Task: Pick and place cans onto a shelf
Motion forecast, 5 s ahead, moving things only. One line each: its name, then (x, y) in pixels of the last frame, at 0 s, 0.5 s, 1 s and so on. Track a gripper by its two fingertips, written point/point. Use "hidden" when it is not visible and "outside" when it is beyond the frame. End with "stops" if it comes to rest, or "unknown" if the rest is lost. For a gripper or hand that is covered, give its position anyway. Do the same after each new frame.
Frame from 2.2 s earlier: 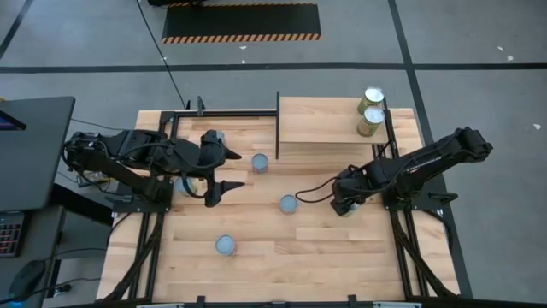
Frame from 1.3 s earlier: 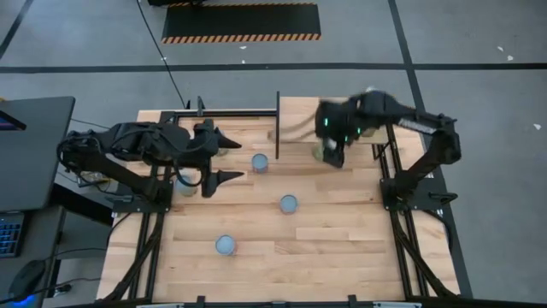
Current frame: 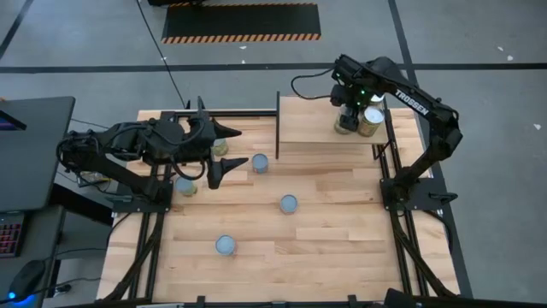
green-labelled can: (346, 121) (346, 121) (346, 121) (346, 118) (346, 111) (346, 107) stops
robot's left gripper: (242, 134)/(248, 158) (236, 121)/(243, 146) (224, 116)/(231, 142) (225, 121)/(230, 147) (225, 120)/(231, 146) (226, 125)/(230, 151) (215, 137)/(219, 161) (210, 135)/(222, 150) (210, 131)/(226, 137) stops
robot's right gripper: (344, 125)/(350, 106) (331, 119)/(349, 109) (331, 134)/(344, 132) (341, 127)/(351, 126) (337, 118)/(348, 120) (340, 110)/(350, 112) (330, 112)/(341, 113) (293, 113)/(302, 111) (288, 117)/(300, 112) (289, 111)/(302, 105) (289, 110)/(303, 104)

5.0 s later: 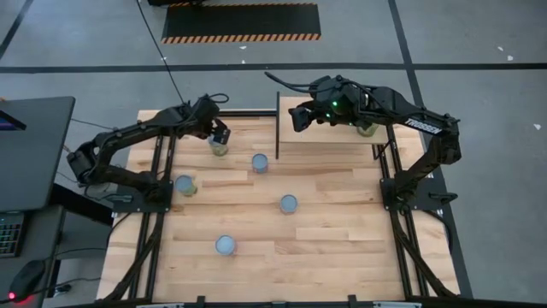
green-labelled can: (218, 144) (219, 145) (223, 148) (224, 149) (224, 149) (225, 151) (244, 195) (256, 217) (261, 222) stops
robot's left gripper: (210, 129)/(223, 134) (206, 132)/(224, 138) (213, 135)/(230, 141) (216, 136)/(233, 144) (217, 139)/(233, 146) (222, 147)/(233, 156) (239, 183)/(244, 200) (253, 213)/(258, 231) (259, 210)/(264, 231) (259, 205)/(263, 226) (219, 181)/(227, 200)
robot's right gripper: (289, 110)/(303, 104) (289, 110)/(303, 105) (287, 108)/(301, 103) (286, 109)/(300, 104) (286, 109)/(300, 104) (285, 119)/(298, 110) (292, 175)/(299, 158) (300, 232)/(302, 213) (293, 248)/(293, 229) (278, 235)/(277, 214) (258, 238)/(255, 214)

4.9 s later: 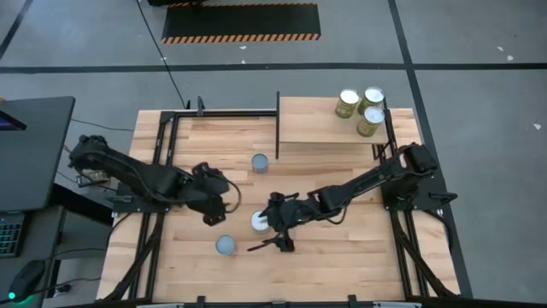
green-labelled can: (261, 222) (261, 222) (261, 222) (260, 213) (270, 178) (321, 134) (345, 124) stops
robot's left gripper: (222, 183)/(230, 203) (213, 182)/(222, 200) (211, 182)/(220, 200) (211, 174)/(220, 192) (218, 166)/(225, 186) (235, 138)/(244, 154) (231, 114)/(242, 127) stops
robot's right gripper: (262, 241)/(259, 217) (257, 233)/(255, 210) (257, 230)/(256, 207) (254, 228)/(253, 209) (266, 185)/(267, 164) (321, 136)/(324, 116) (341, 127)/(345, 110) (342, 125)/(346, 109) (343, 126)/(347, 109) stops

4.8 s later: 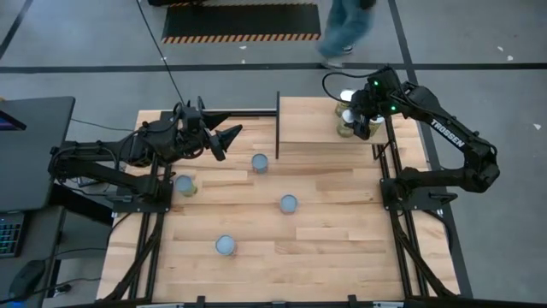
robot's left gripper: (231, 113)/(242, 125) (231, 113)/(242, 125) (231, 113)/(242, 125) (231, 113)/(242, 125) (231, 113)/(242, 126) (231, 113)/(242, 126) (231, 113)/(242, 126) (231, 114)/(242, 127) (232, 114)/(242, 128) (230, 114)/(239, 129) (224, 116)/(229, 130)
robot's right gripper: (344, 125)/(349, 107) (345, 120)/(351, 101) (346, 112)/(355, 96) (354, 106)/(355, 104) (353, 115)/(353, 115) (351, 117)/(351, 117) (373, 114)/(374, 114) (370, 115)/(371, 115) (373, 116)/(373, 116) (374, 105)/(374, 105) (337, 120)/(337, 120)

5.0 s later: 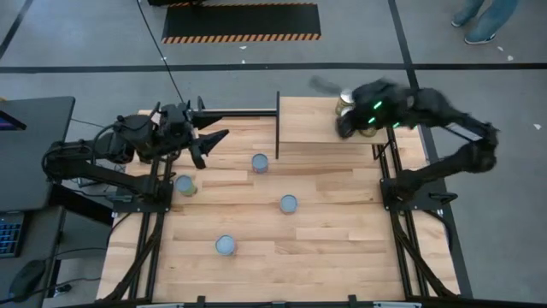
small orange-labelled can: (289, 204) (289, 204) (289, 204) (289, 204) (289, 204) (288, 204) (278, 172) (291, 141) (308, 119) stops
robot's left gripper: (224, 116)/(229, 130) (214, 130)/(218, 144) (214, 135)/(218, 149) (213, 136)/(218, 150) (213, 136)/(218, 150) (213, 136)/(218, 150) (213, 135)/(218, 151) (213, 134)/(218, 149) (214, 131)/(218, 147) (215, 130)/(219, 145) (215, 136)/(219, 151)
robot's right gripper: (337, 120)/(337, 120) (292, 200)/(296, 193) (289, 221)/(289, 200) (288, 216)/(285, 195) (290, 217)/(288, 197) (289, 215)/(287, 198) (277, 194)/(284, 179) (293, 124)/(310, 122) (301, 115)/(318, 118) (303, 110)/(320, 119) (297, 105)/(316, 107)

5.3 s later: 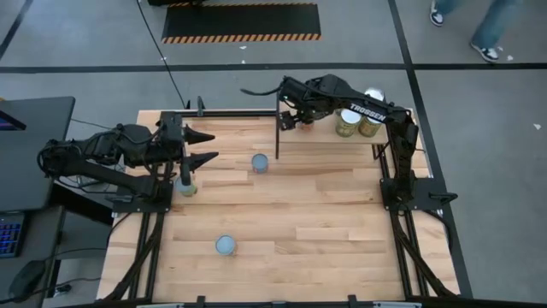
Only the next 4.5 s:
small orange-labelled can: (305, 119) (305, 119) (312, 113) (314, 111) (310, 115) (309, 115) (309, 115) (313, 115) (316, 111) (316, 109)
robot's right gripper: (289, 124)/(306, 118) (290, 125)/(299, 126) (296, 100)/(303, 102) (310, 104)/(316, 103) (300, 111)/(306, 111) (297, 111)/(304, 109) (303, 116)/(307, 113) (306, 114)/(306, 114) (312, 103)/(313, 103) (305, 96)/(312, 99)

